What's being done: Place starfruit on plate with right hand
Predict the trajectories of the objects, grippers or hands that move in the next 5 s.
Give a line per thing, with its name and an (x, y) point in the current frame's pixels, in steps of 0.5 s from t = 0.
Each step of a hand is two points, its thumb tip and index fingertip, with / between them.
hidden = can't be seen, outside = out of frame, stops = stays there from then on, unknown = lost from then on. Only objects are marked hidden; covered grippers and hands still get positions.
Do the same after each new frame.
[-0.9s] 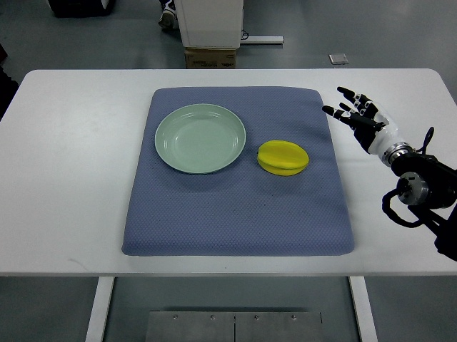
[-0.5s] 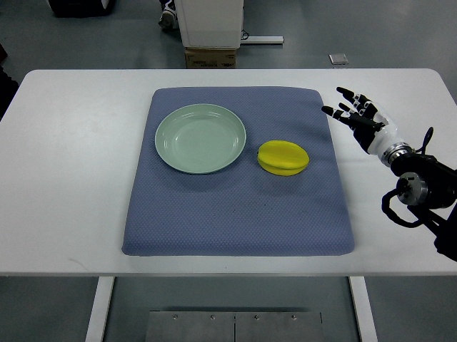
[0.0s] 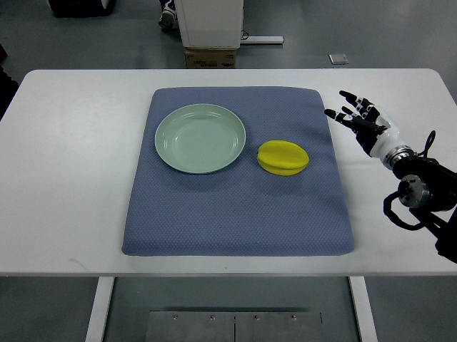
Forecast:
black and white robot hand: (325, 112)/(340, 92) (330, 114)/(346, 95) (330, 113)/(346, 93) (321, 115)/(336, 90) (299, 124)/(307, 90) (278, 142)/(277, 101) (272, 163)/(262, 123) (268, 175)/(254, 137) (268, 173)/(257, 138) (268, 170)/(259, 139) (266, 159)/(258, 135)

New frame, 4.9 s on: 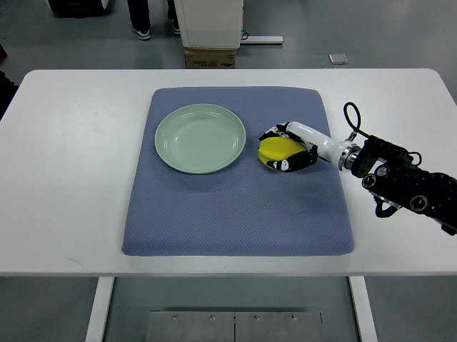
yellow starfruit: (283, 154) (279, 132) (243, 125) (222, 121) (226, 120) (221, 125) (220, 133) (224, 138) (220, 144) (216, 146) (216, 147)
black and white robot hand: (267, 164)/(259, 140) (263, 140)/(255, 117) (227, 135)/(217, 111) (207, 131)/(196, 107) (210, 131)/(201, 108) (205, 135)/(195, 113) (204, 143)/(194, 121) (208, 148)/(199, 127) (212, 157)/(201, 128) (211, 156)/(200, 120) (217, 133)/(213, 96)

